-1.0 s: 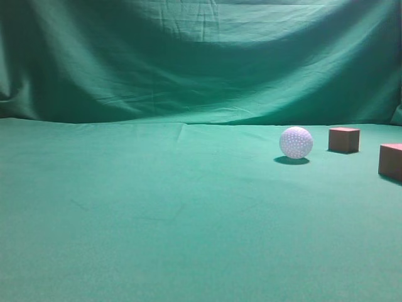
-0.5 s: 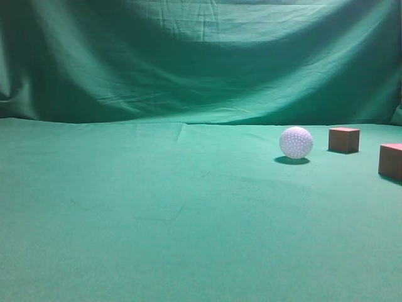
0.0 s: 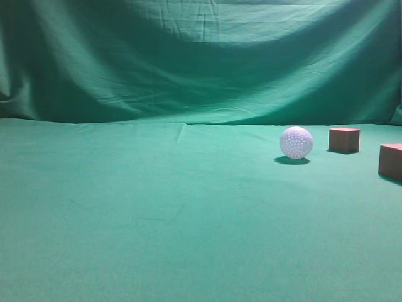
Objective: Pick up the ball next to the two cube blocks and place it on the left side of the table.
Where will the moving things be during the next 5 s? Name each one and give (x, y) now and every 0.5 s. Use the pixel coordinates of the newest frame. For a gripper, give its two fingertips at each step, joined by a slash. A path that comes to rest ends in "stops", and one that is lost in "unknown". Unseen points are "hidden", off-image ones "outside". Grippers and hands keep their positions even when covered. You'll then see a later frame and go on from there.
white golf ball: (296, 143) (296, 143) (296, 143) (296, 143) (296, 143) (276, 116) (187, 78) (50, 96) (12, 123) (8, 135) (10, 135)
robot's right gripper: outside outside outside (359, 38)/(359, 38) (281, 123)/(308, 127) (275, 148)/(291, 149) (163, 38)/(178, 45) (17, 78)/(39, 77) outside/(24, 137) outside/(5, 70) outside

